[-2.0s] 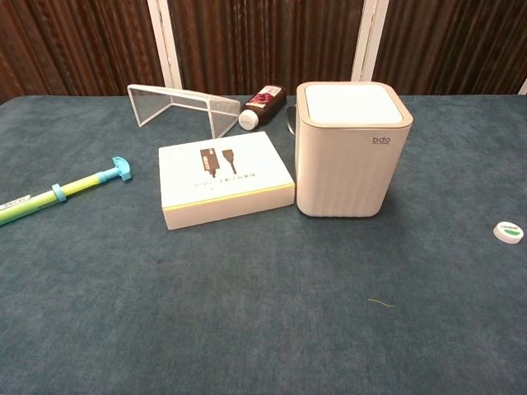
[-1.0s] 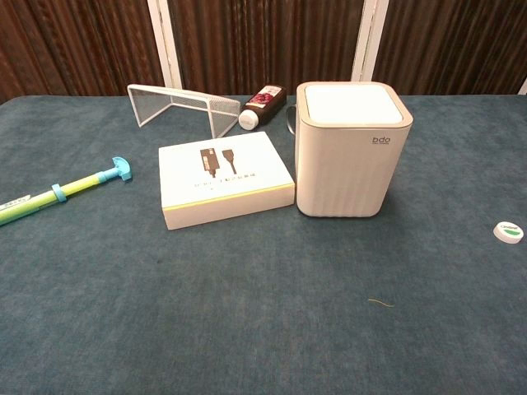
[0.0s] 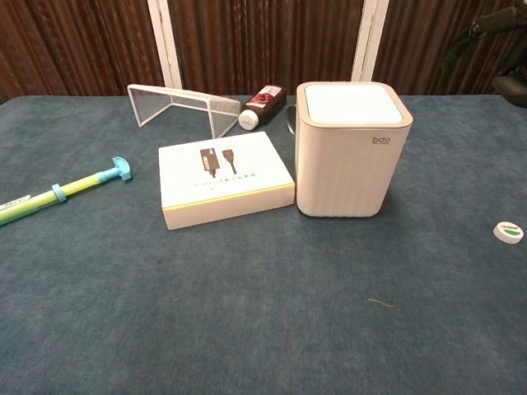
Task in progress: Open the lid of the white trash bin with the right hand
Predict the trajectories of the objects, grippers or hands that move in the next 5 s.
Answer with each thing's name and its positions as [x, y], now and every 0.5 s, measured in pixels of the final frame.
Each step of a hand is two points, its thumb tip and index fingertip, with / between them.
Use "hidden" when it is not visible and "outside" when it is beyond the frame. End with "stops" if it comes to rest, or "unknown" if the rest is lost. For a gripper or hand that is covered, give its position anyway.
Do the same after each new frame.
white trash bin lid: [352, 104] [352, 104] [352, 104] [352, 104] [352, 104] [352, 95] [348, 64] stops
right robot hand: [496, 81]/[444, 71] [434, 93]/[401, 87] [411, 103]/[386, 103] [398, 108]/[374, 108] [392, 111]/[368, 111] [394, 109]/[368, 108] outside outside [525, 214]/[523, 177] [525, 231]/[507, 197] [524, 244]/[498, 212]

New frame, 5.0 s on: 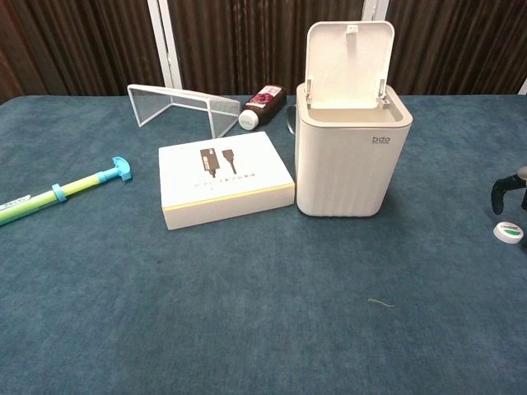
white bottle cap with green logo: [508, 232] [508, 232] [512, 227] hidden [511, 66] [418, 65] [371, 81] hidden hidden hidden hidden
right robot hand: [524, 244]/[498, 212] [517, 246]/[497, 222] [517, 241]/[502, 217] outside [509, 86]/[507, 48] [419, 84]/[412, 50] [375, 95]/[365, 64] [405, 100]/[374, 26] outside outside outside

